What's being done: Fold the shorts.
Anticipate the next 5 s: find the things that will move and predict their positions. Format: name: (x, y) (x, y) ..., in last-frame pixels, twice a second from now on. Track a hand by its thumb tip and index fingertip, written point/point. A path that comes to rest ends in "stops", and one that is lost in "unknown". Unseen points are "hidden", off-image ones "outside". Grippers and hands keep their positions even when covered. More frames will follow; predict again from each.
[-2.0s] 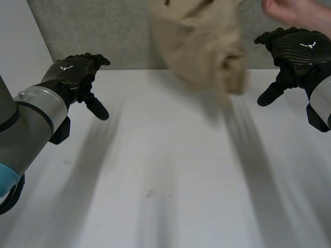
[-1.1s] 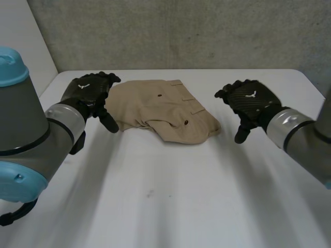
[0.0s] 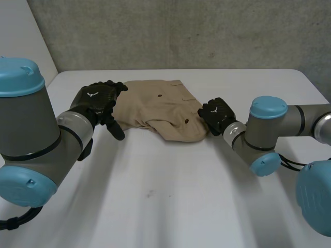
khaki shorts: (159, 110) (163, 112) (168, 115) (169, 108) (163, 89) (158, 69) (164, 115) (173, 153) (172, 157) (172, 156) (173, 154)
left black robot hand: (122, 137)/(127, 89) (140, 159)/(139, 115) (159, 182)/(151, 141) (156, 166)/(149, 132) (122, 95)/(126, 71) (88, 24)/(103, 10) outside (128, 96)/(131, 51) (123, 156)/(131, 110) (131, 239)/(141, 202) (129, 229)/(137, 197)
right black robot hand: (211, 130)/(200, 114) (199, 101)/(188, 83) (187, 72)/(175, 52) (180, 54)/(168, 34) outside outside outside (227, 98)/(217, 57) (245, 147)/(230, 110) (251, 177)/(237, 158) (249, 167)/(241, 158)

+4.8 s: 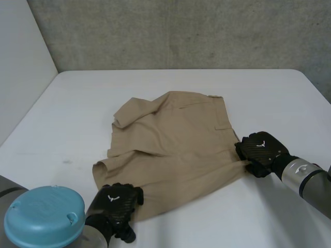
khaki shorts: (172, 155) (174, 151) (180, 139) (194, 149) (197, 166) (199, 23) (176, 128) (182, 147) (186, 157) (184, 140) (184, 141)
left black robot hand: (132, 239)/(141, 202) (126, 215)/(132, 190) (113, 167)/(117, 151) (95, 168)/(104, 158) (117, 165)/(124, 153) outside (102, 157)/(108, 146) (107, 146)/(112, 136) (114, 132)/(119, 123) (125, 113)/(130, 102) (123, 138)/(128, 112)
right black robot hand: (248, 167)/(240, 158) (249, 167)/(242, 158) (261, 153)/(253, 142) (289, 157)/(279, 145) (274, 166)/(262, 155) outside (234, 138)/(225, 125) (248, 148)/(237, 136) (254, 150)/(243, 138) (236, 129)/(230, 117) (242, 150)/(235, 132)

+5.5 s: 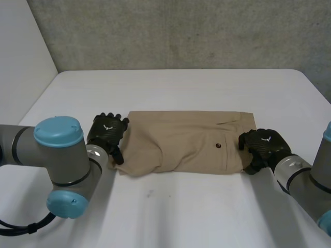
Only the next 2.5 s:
khaki shorts: (184, 142) (185, 142) (191, 142) (196, 144) (192, 153) (189, 160)
left black robot hand: (121, 162)/(127, 121) (113, 167)/(121, 126) (107, 151)/(115, 103) (108, 143)/(117, 91) (140, 167)/(145, 120) (165, 187)/(167, 143)
right black robot hand: (248, 171)/(241, 148) (250, 160)/(245, 150) (208, 149)/(199, 138) (179, 143)/(167, 129) (201, 161)/(188, 133) (218, 175)/(205, 136)

